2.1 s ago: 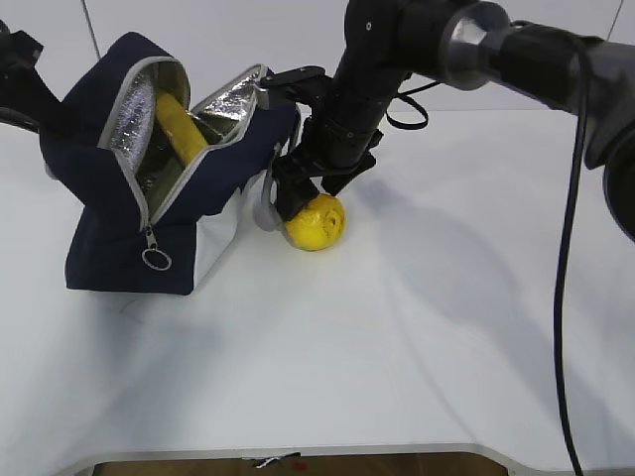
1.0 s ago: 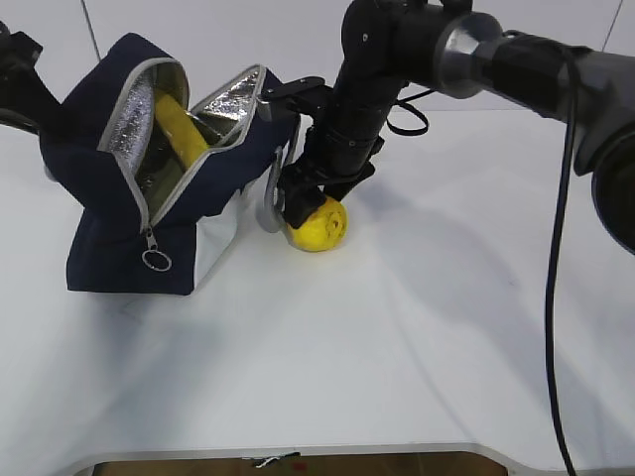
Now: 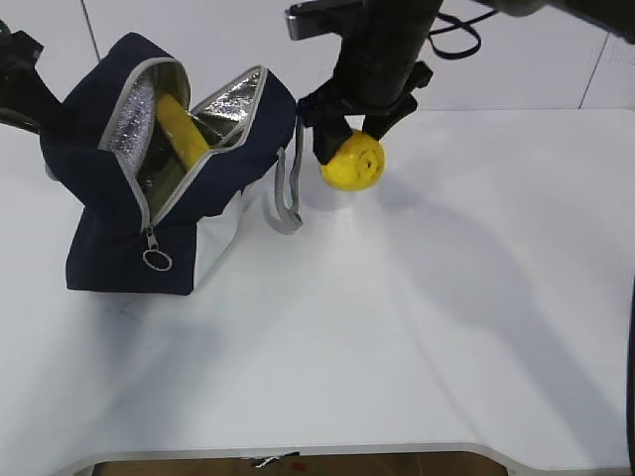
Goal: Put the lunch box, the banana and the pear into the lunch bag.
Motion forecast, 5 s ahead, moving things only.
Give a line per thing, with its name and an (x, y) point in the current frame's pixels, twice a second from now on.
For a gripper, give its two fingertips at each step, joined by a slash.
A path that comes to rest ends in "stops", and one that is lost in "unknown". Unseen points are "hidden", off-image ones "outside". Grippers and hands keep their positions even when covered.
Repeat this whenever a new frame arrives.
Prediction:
yellow pear: (352, 160) (299, 98) (232, 118) (193, 147) (184, 159) (184, 159) (184, 159) (182, 159) (173, 181) hidden hidden
navy lunch bag: (162, 169) (167, 167) (169, 167) (170, 167) (170, 167) (170, 167) (170, 167) (170, 167) (170, 169) (229, 166) (310, 162)
yellow banana: (184, 133) (189, 134) (190, 135) (191, 136) (192, 136) (192, 136) (192, 136) (191, 137) (191, 138) (238, 145) (301, 155)
robot's left gripper: (67, 132)/(68, 131) (74, 126)/(75, 125) (77, 124)/(78, 124) (79, 123)/(80, 122) (79, 122)/(80, 122) (79, 123)/(80, 123) (79, 124)/(80, 123) (79, 124)/(80, 124) (78, 125)/(80, 125) (115, 100)/(116, 98) (231, 96)/(232, 95)
robot's right gripper: (323, 159)/(362, 144) (274, 77)/(321, 75) (200, 85)/(243, 93) (190, 100)/(236, 109) (209, 86)/(254, 93) (282, 98)/(329, 97) (276, 133)/(321, 133) (277, 138)/(312, 139) (285, 151)/(289, 151) (311, 114)/(312, 114) (385, 57)/(387, 57)

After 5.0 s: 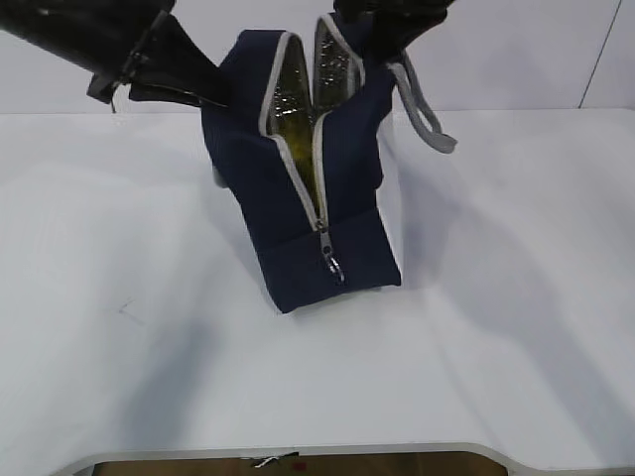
navy lunch bag: (309, 162) (331, 166) (343, 178) (346, 178) stops
robot's left gripper: (225, 97)/(226, 96) (272, 103)/(273, 102) (261, 108)/(287, 89) (252, 106)/(278, 83) (173, 116)/(200, 108) (85, 109)/(120, 108) (66, 102)/(99, 101) stops
robot's right gripper: (379, 53)/(380, 52) (400, 68)/(404, 67) (382, 65)/(423, 51) outside outside (590, 28)/outside (543, 125)/(594, 107) (503, 221)/(549, 191) (451, 272)/(490, 243) (393, 320)/(426, 292) (367, 318)/(398, 292)

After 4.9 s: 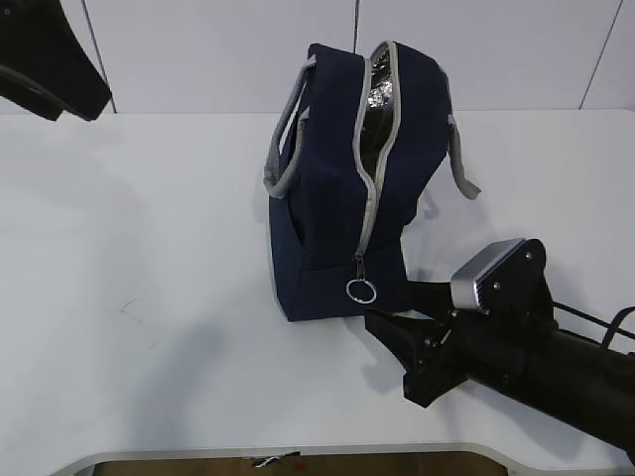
navy lunch bag: (350, 178) (351, 178) (351, 178) (351, 178) (351, 178) (352, 178) (354, 178) (356, 176) (357, 169) (354, 163) (348, 162)
robot's left gripper: (64, 105)/(97, 105) (64, 105)/(97, 104) (65, 105)/(96, 104) (65, 105)/(96, 104) (66, 105)/(96, 104) (67, 105)/(95, 104) (67, 105)/(95, 104) (68, 105)/(95, 104) (74, 112)/(101, 111) (113, 153)/(136, 157) (179, 164)/(206, 173)
robot's right gripper: (371, 321)/(402, 295) (346, 313)/(375, 287) (342, 316)/(371, 291) (344, 315)/(369, 293) (353, 306)/(367, 294) (366, 294)/(367, 293) (370, 299)/(371, 298) (381, 254)/(383, 253) (395, 193)/(396, 192) (402, 101)/(404, 100) (396, 47)/(398, 47)

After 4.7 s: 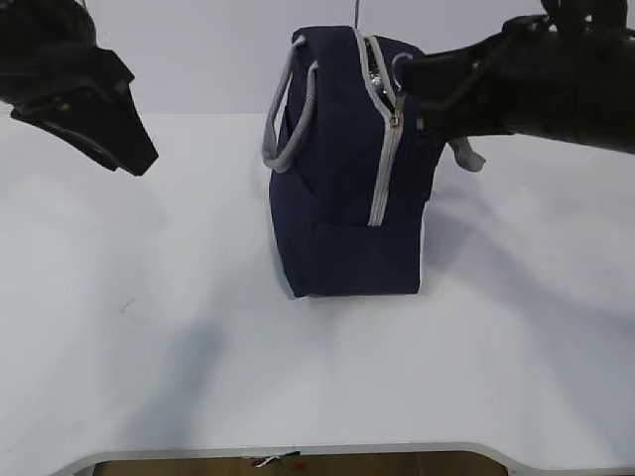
navy lunch bag: (352, 161) (345, 163) (336, 161) (335, 166) (313, 173) (302, 178) (291, 184) (280, 191) (267, 200) (261, 204) (259, 207)
robot's left gripper: (125, 158)/(147, 163) (208, 149)/(236, 159) (263, 157)/(292, 164) (282, 150)/(298, 154) (241, 162)/(242, 162) (210, 158)/(210, 158) (201, 165)/(201, 166) (180, 174)/(181, 174) (158, 176)/(158, 176) (150, 182)/(150, 182) (143, 177)/(155, 187)
robot's right gripper: (404, 76)/(406, 75) (387, 38)/(389, 37) (364, 33)/(365, 33) (361, 22)/(362, 21) (353, 21)/(355, 21) (337, 3)/(339, 3) outside (361, 25)/(363, 25) (369, 60)/(371, 59) (358, 77)/(360, 76) (344, 73)/(345, 72)

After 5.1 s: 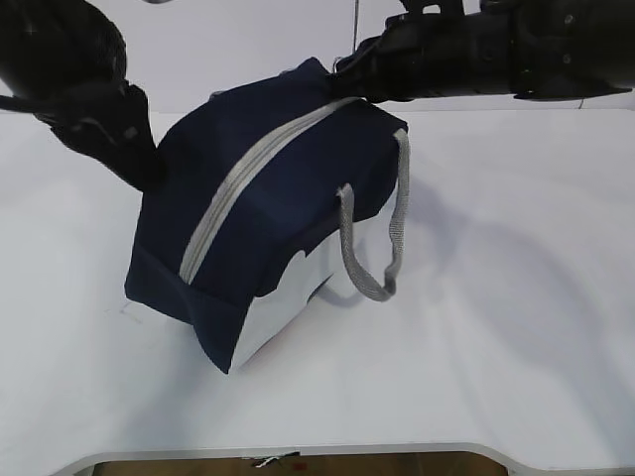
navy lunch bag: (259, 208) (231, 218) (231, 218) (231, 218) (229, 219) (225, 221) (219, 224) (213, 228) (207, 227) stops
robot's left gripper: (138, 166)/(155, 181) (154, 67)/(176, 80) (181, 103)/(202, 116) (188, 82)/(209, 87) (209, 115)/(227, 119) (216, 131)/(217, 131) (204, 132)/(204, 132) (195, 128)/(195, 128) (187, 133)/(187, 133) stops
robot's right gripper: (342, 73)/(343, 73) (335, 74)/(337, 73) (334, 74)/(335, 73) (334, 74)/(335, 73) (334, 74)/(335, 74) (343, 75)/(344, 75) (344, 88)/(345, 88) (346, 117)/(347, 117) (328, 122)/(329, 122) (342, 135)/(343, 136) (334, 149)/(335, 150)

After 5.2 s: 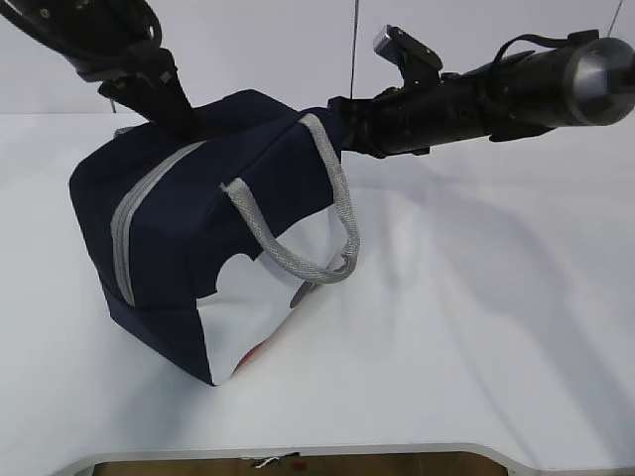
robot's left gripper: (189, 133)/(190, 133) (189, 133)/(190, 133) (190, 133)/(190, 133) (184, 131)/(199, 137) (181, 115)/(202, 121) (114, 53)/(143, 59) outside outside outside stops
robot's right gripper: (333, 139)/(334, 139) (329, 140)/(330, 140) (316, 119)/(334, 126) (311, 57)/(338, 61) outside outside outside outside outside outside outside

